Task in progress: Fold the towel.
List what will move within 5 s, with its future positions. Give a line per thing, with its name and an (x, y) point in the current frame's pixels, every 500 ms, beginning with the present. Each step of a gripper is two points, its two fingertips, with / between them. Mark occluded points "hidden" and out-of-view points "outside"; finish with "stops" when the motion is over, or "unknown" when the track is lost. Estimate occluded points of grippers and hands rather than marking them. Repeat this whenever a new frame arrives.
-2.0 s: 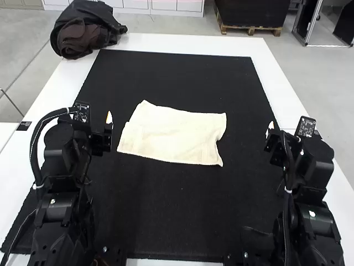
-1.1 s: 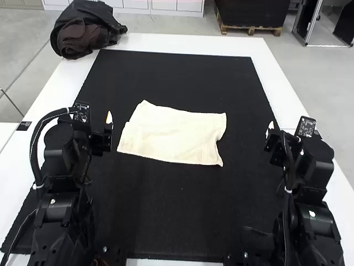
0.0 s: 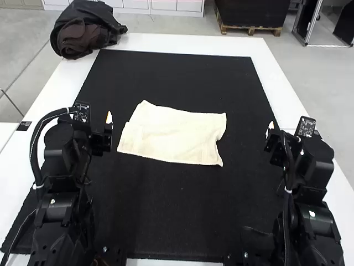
robot's left gripper: (79, 110)/(109, 114) (79, 110)/(109, 114) (79, 110)/(109, 114) (79, 110)/(109, 114) (78, 104)/(108, 109) (61, 70)/(97, 74) (85, 54)/(111, 56) (94, 97)/(117, 97) (112, 101)/(132, 103) (121, 103)/(140, 106) (123, 105)/(141, 108)
robot's right gripper: (274, 122)/(302, 128) (274, 122)/(302, 128) (274, 122)/(302, 128) (274, 122)/(302, 128) (275, 114)/(306, 115) (283, 85)/(318, 81) (275, 55)/(300, 59) (257, 95)/(279, 100) (235, 109)/(255, 110) (230, 109)/(248, 111) (219, 115)/(236, 118)

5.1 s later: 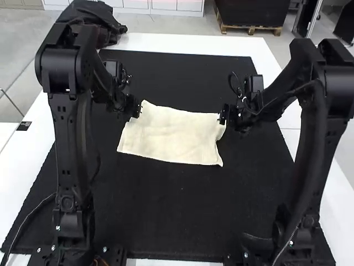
cream towel: (172, 135) (172, 135) (172, 135) (172, 135) (171, 134) (172, 132) (172, 132) (172, 134) (172, 139) (172, 144) (171, 147)
robot's left gripper: (123, 105)/(141, 108) (125, 108)/(142, 111) (125, 108)/(142, 111) (134, 109)/(134, 109) (134, 109)/(134, 109) (135, 103)/(135, 103) (134, 99)/(134, 99) (125, 101)/(125, 101) (124, 107)/(124, 107) (119, 121)/(119, 121) (117, 128)/(118, 128)
robot's right gripper: (218, 116)/(235, 119) (215, 118)/(231, 120) (214, 117)/(230, 118) (221, 118)/(221, 118) (220, 116)/(220, 116) (224, 103)/(224, 103) (223, 102)/(223, 102) (224, 105)/(224, 105) (225, 112)/(225, 112) (225, 130)/(225, 130) (225, 137)/(225, 137)

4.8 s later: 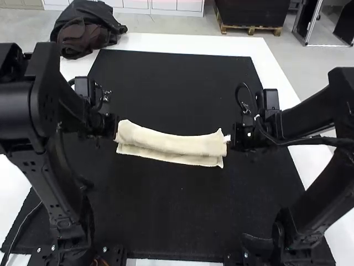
cream towel: (171, 146) (170, 147) (170, 148) (169, 149) (169, 149) (169, 149) (170, 146) (174, 137) (168, 139) (158, 140) (152, 140)
robot's left gripper: (118, 126)/(118, 126) (111, 128)/(123, 129) (97, 122)/(118, 123) (94, 113)/(116, 113) (93, 110)/(115, 110) (92, 109)/(115, 108) (92, 108)/(115, 107) (92, 108)/(114, 107) (91, 109)/(114, 108) (91, 112)/(114, 111) (82, 113)/(106, 109)
robot's right gripper: (225, 136)/(225, 136) (223, 138)/(230, 138) (220, 138)/(234, 138) (216, 147)/(230, 148) (214, 145)/(227, 145) (214, 147)/(220, 147) (217, 147)/(217, 147) (219, 115)/(219, 116) (195, 116)/(195, 116) (171, 119)/(171, 119) (153, 122)/(153, 122)

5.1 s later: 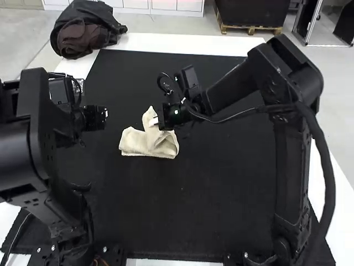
cream towel: (150, 140) (145, 140) (144, 141) stops
robot's left gripper: (81, 113)/(105, 109) (80, 114)/(104, 110) (80, 117)/(104, 113) (80, 116)/(104, 113) (80, 116)/(104, 112) (80, 116)/(104, 111) (80, 116)/(104, 111) (80, 116)/(104, 111) (80, 115)/(104, 110) (83, 75)/(107, 70) (90, 61)/(115, 58)
robot's right gripper: (150, 120)/(150, 120) (137, 120)/(140, 120) (127, 105)/(138, 105) (145, 113)/(145, 113) (144, 125)/(144, 126) (138, 127)/(138, 127) (133, 132)/(133, 132) (129, 139)/(129, 139) (129, 140)/(129, 140) (130, 72)/(130, 72) (154, 21)/(154, 21)

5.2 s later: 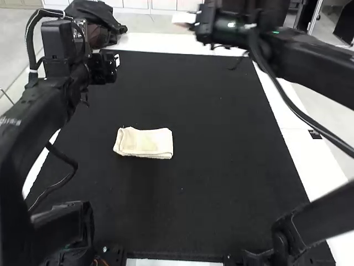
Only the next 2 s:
robot's left gripper: (92, 59)/(117, 56) (90, 46)/(118, 42) (74, 36)/(106, 36) (63, 28)/(98, 30) (80, 71)/(113, 81)
robot's right gripper: (175, 13)/(175, 13) (227, 6)/(229, 15) (280, 14)/(280, 15) (328, 1)/outside (280, 87)/(314, 90)

